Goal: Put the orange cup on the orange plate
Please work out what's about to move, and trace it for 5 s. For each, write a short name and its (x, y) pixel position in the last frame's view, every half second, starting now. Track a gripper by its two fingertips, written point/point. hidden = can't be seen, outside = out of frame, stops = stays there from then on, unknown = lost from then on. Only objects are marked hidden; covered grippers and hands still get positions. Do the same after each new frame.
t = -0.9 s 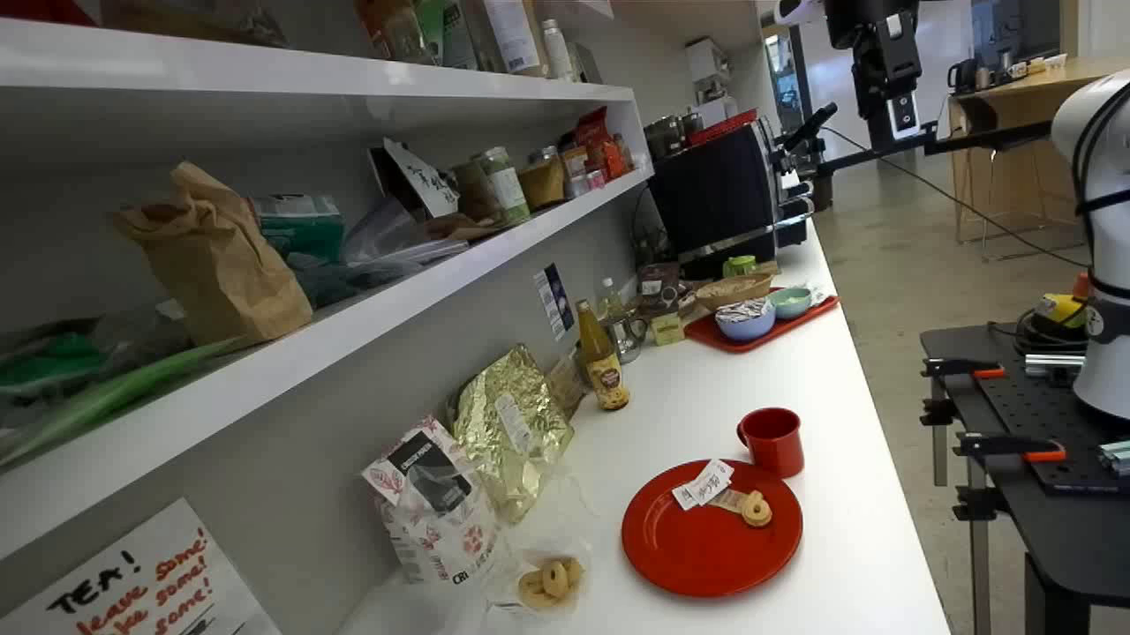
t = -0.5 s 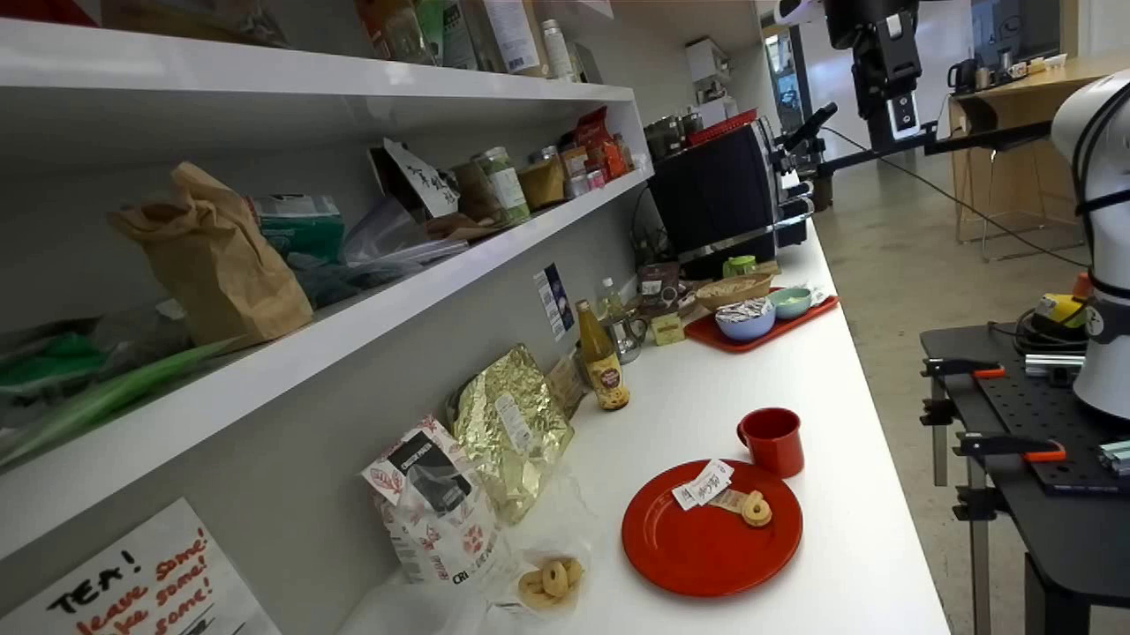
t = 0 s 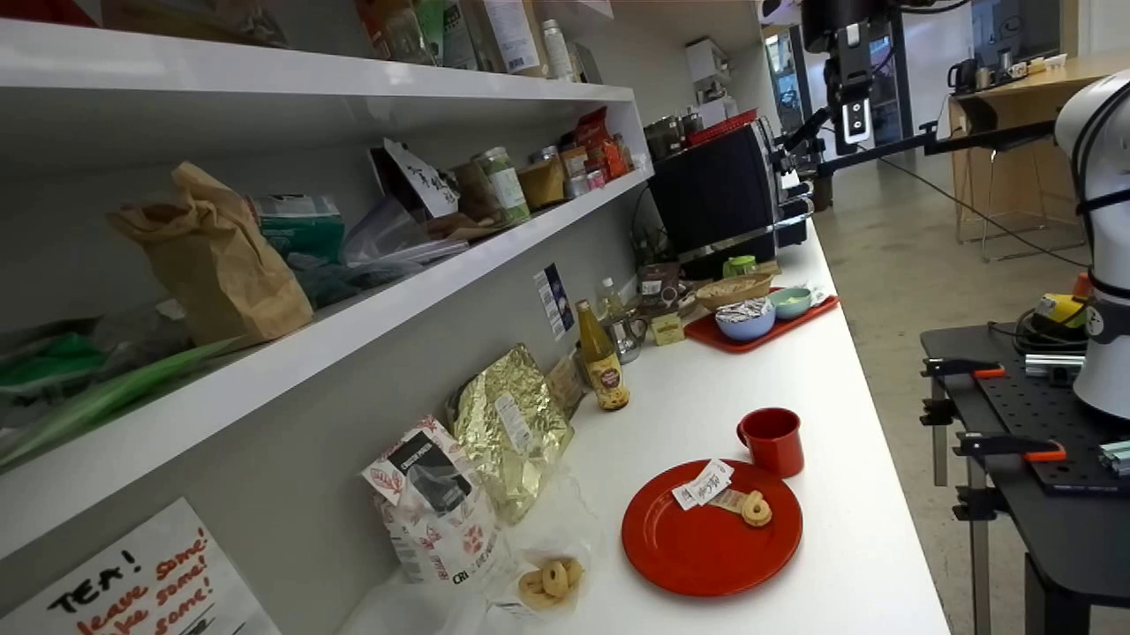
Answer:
gripper: (844, 155)/(852, 146) (784, 215)/(776, 215) (783, 289)/(771, 300) (793, 332)/(778, 350) (783, 365)/(761, 389) (789, 381)/(764, 410) (784, 381)/(757, 410) (792, 392)/(765, 422) (801, 414)/(785, 435) (792, 426)/(791, 428) (784, 424)/(783, 427)

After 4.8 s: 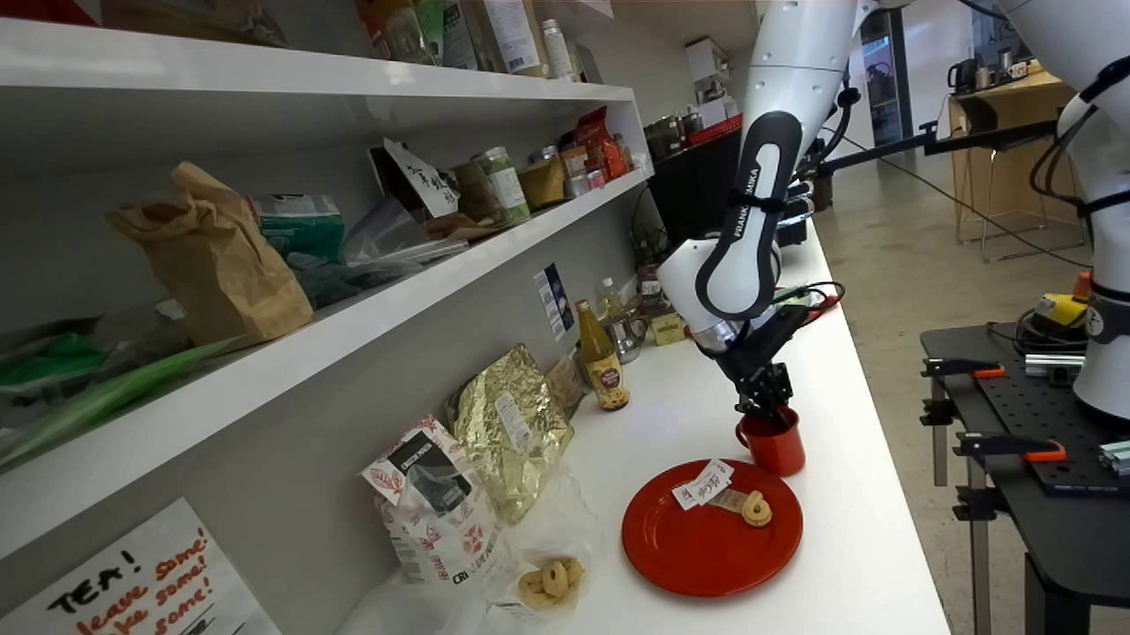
orange-red cup: (772, 441) (745, 418) (705, 389) (672, 412) (673, 469) (686, 501) (689, 506) stops
gripper: (789, 427)/(788, 429) (765, 407)/(763, 409) (720, 372)/(718, 374) (687, 392)/(686, 394) (684, 449)/(683, 452) (707, 484)/(705, 487) (704, 481)/(703, 484) (712, 490)/(710, 493) (715, 484)/(710, 492) (718, 474)/(705, 498) (702, 430)/(670, 462)

